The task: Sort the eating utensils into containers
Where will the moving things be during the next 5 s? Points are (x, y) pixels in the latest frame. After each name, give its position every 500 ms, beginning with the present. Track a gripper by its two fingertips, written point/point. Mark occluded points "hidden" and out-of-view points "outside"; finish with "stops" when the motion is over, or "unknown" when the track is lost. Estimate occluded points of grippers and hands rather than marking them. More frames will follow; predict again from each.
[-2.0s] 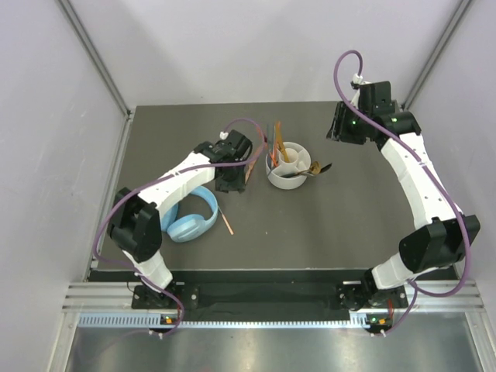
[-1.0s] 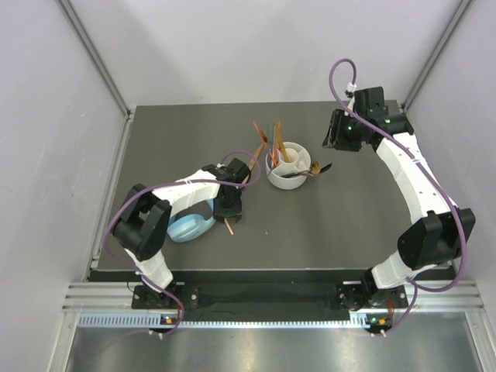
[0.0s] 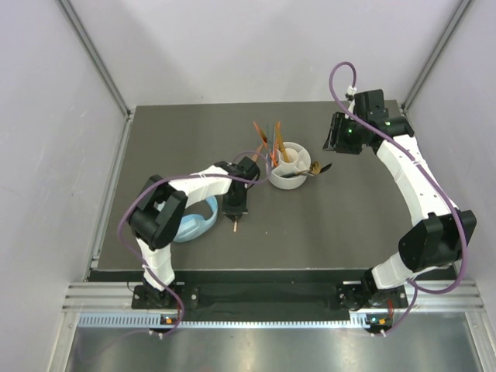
pink and white chopstick: (236, 209) (245, 195) hidden hidden hidden hidden hidden (279, 143) (274, 138) (265, 129) (256, 122)
robot's left gripper: (237, 221)/(237, 221) (242, 217)/(242, 217) (239, 173)/(239, 173) (255, 156)/(255, 156) (267, 141)/(267, 141) (275, 150)/(275, 150) (275, 155)/(275, 155) (273, 158)/(277, 158) (274, 159)/(275, 159) (262, 149)/(264, 149) (257, 137)/(259, 137)
robot's right gripper: (325, 148)/(337, 150) (325, 148)/(337, 150) (325, 148)/(337, 150) (326, 151)/(338, 153) (327, 152)/(338, 154) (327, 156)/(338, 158) (327, 156)/(339, 158) (327, 158)/(339, 160) (327, 157)/(338, 159) (326, 157)/(338, 159) (324, 160)/(336, 162)

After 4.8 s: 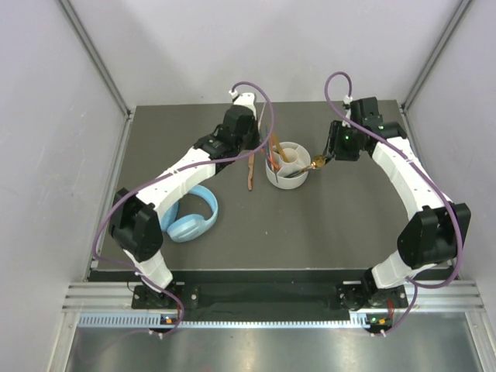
pink and white chopstick: (260, 122) (251, 122) (251, 152) (252, 169) (257, 166) (263, 166) (267, 165) (262, 177) (257, 189) stops
orange chopstick: (263, 150) (263, 150) (263, 150) (263, 150) (263, 150) (263, 149) (265, 148) (270, 143) (276, 138) (269, 135) (263, 131)
blue chopstick: (272, 157) (272, 157) (272, 157) (272, 157) (272, 157) (272, 156) (271, 155) (273, 150) (274, 145) (274, 147) (269, 155)
robot's left gripper: (257, 137)/(259, 137) (248, 147)/(249, 147) (250, 171)/(252, 171) (242, 182)/(243, 181) (247, 175)/(248, 175) (255, 177)/(256, 177) (258, 174)/(259, 173) (254, 161)/(260, 160) (245, 176)/(255, 175) (238, 184)/(248, 180) (235, 175)/(245, 171)
robot's right gripper: (324, 156)/(336, 158) (329, 159)/(341, 161) (329, 158)/(341, 159) (331, 157)/(342, 159) (331, 158)/(343, 159) (333, 157)/(344, 159) (334, 159)/(345, 161) (334, 160)/(346, 162) (333, 160)/(344, 163) (331, 162)/(342, 164) (330, 162)/(340, 165)

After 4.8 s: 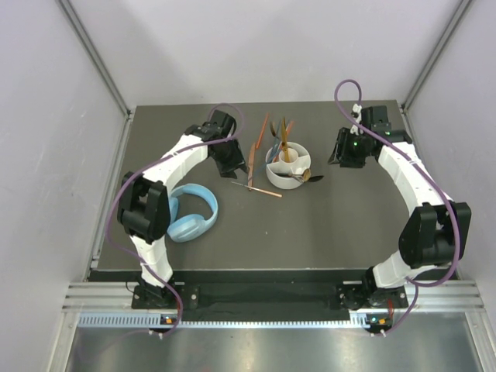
pink and white chopstick: (257, 189) (255, 196) (253, 202) stops
blue chopstick: (274, 149) (258, 169) (243, 189) stops
robot's left gripper: (237, 177)/(247, 172) (225, 173)/(235, 169) (242, 163)/(251, 159) (258, 158)/(267, 154) (264, 168)/(273, 164) (260, 161)/(269, 157) (225, 112)/(235, 107) (238, 137)/(247, 132) (250, 133)/(259, 128) (255, 137)/(264, 134) (253, 139)/(263, 137)
robot's right gripper: (330, 162)/(340, 165) (329, 163)/(340, 166) (325, 155)/(335, 157) (320, 152)/(330, 155) (317, 156)/(327, 158) (318, 158)/(329, 160) (321, 150)/(332, 152) (328, 149)/(339, 153) (328, 152)/(339, 156) (328, 171)/(338, 175) (333, 178)/(343, 183)

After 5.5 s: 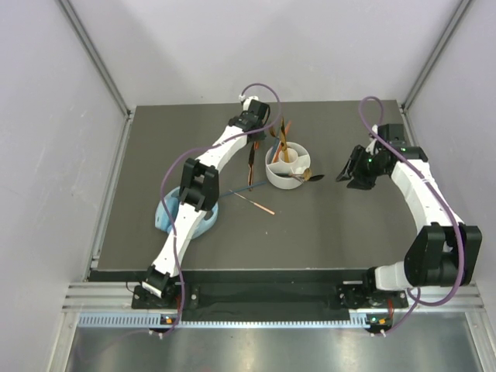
orange chopstick: (263, 131) (263, 131) (263, 132) (261, 131) (256, 129) (251, 127) (260, 126) (281, 136) (281, 138) stops
robot's left gripper: (253, 140)/(258, 139) (256, 141)/(258, 140) (259, 144)/(259, 144) (258, 142)/(258, 142) (254, 142)/(254, 142) (254, 142)/(254, 142) (257, 129)/(257, 129) (274, 148)/(274, 148) (274, 154)/(274, 154) (274, 155)/(274, 155) (248, 133)/(258, 133)
robot's right gripper: (338, 180)/(348, 185) (347, 178)/(356, 184) (347, 180)/(356, 187) (347, 182)/(356, 189) (346, 181)/(354, 188) (346, 174)/(354, 180) (335, 156)/(343, 162) (334, 158)/(342, 163) (334, 166)/(342, 171) stops

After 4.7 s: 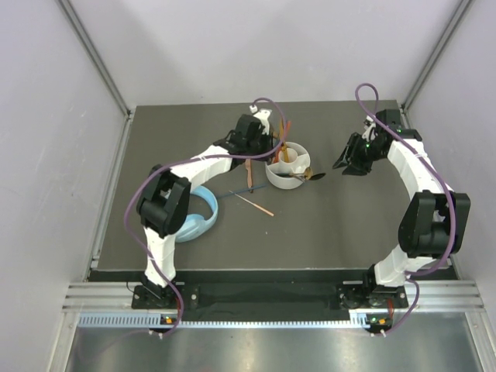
blue chopstick: (242, 191) (242, 191) (242, 191) (242, 191) (242, 191) (242, 191) (243, 191) (242, 201) (245, 181) (244, 145) (251, 136)
robot's left gripper: (270, 153)/(274, 154) (236, 135)/(245, 134) (233, 195)/(246, 187) (244, 180)/(252, 168) (234, 203)/(241, 193) (228, 200)/(234, 191) (228, 199)/(233, 192) (229, 196)/(229, 196) (233, 175)/(233, 175) (237, 142)/(237, 142) (253, 100)/(253, 100)
robot's right gripper: (334, 167)/(342, 173) (334, 166)/(343, 171) (332, 172)/(340, 177) (330, 171)/(338, 176) stops

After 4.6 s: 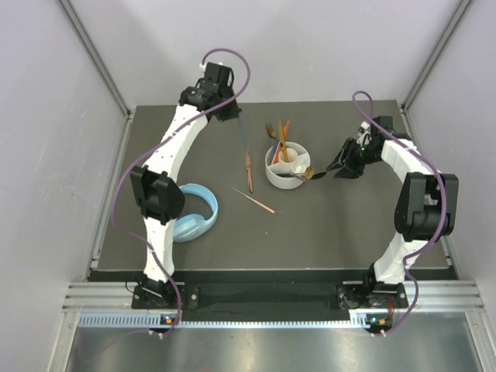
blue chopstick: (243, 133) (255, 138) (266, 142) (275, 146) stops
robot's left gripper: (238, 116)/(238, 116) (272, 115)/(272, 115) (276, 127)/(276, 127) (273, 135)/(279, 136) (267, 127)/(274, 127) (218, 146)/(224, 143) (240, 205)/(249, 200) (248, 207)/(256, 201) (252, 196)/(259, 192) (248, 209)/(255, 206) (247, 204)/(256, 200)
robot's right gripper: (328, 170)/(335, 176) (328, 172)/(335, 177) (328, 172)/(335, 178) (327, 174)/(334, 180) (327, 175)/(334, 181) (327, 178)/(334, 184) (327, 180)/(334, 186) (326, 182)/(334, 188) (326, 182)/(333, 188) (330, 180)/(337, 186) (332, 180)/(339, 186)

